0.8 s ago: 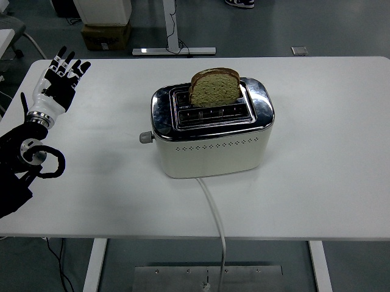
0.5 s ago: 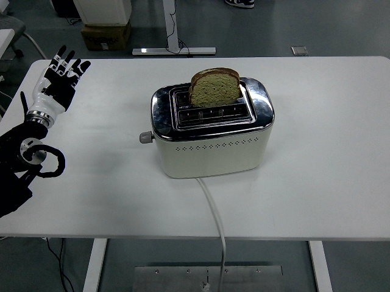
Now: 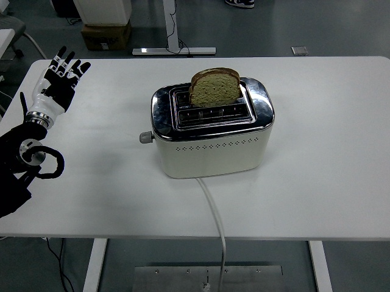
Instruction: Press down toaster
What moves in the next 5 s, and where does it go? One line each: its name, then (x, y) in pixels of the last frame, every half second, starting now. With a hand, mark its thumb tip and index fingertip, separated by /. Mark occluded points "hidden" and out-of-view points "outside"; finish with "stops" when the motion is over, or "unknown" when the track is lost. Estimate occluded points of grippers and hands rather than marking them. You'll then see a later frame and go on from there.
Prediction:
slice of bread: (214, 93) (214, 93) (214, 93) (214, 93) (214, 93) (214, 93) (214, 93) (214, 93) (214, 94) (214, 97) (214, 102)
black and white robot hand: (89, 63)/(65, 47) (82, 63)/(54, 37) (86, 101)/(72, 59) (85, 125)/(86, 70) (85, 150)/(101, 92) (91, 173)/(118, 118) (104, 179)/(134, 126) (109, 182)/(140, 130) (113, 183)/(145, 132) (116, 187)/(148, 136) (118, 191)/(149, 140)

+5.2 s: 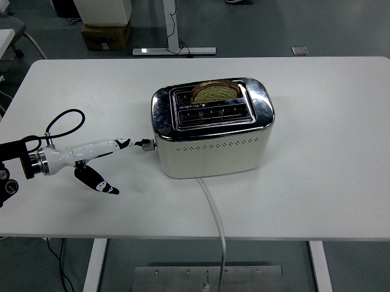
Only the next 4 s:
slice of bread: (214, 103) (214, 106) (215, 108) (215, 107) (214, 92) stops
gray toaster lever: (149, 145) (149, 148) (150, 149) (151, 150) (146, 137) stops
black and white robot hand: (119, 193)/(150, 142) (118, 198)/(149, 147) (116, 199)/(147, 148) (115, 201)/(145, 150) (113, 203)/(143, 154) (111, 199)/(140, 149) (103, 153)/(114, 96) (96, 104)/(84, 51) (86, 77)/(59, 42)

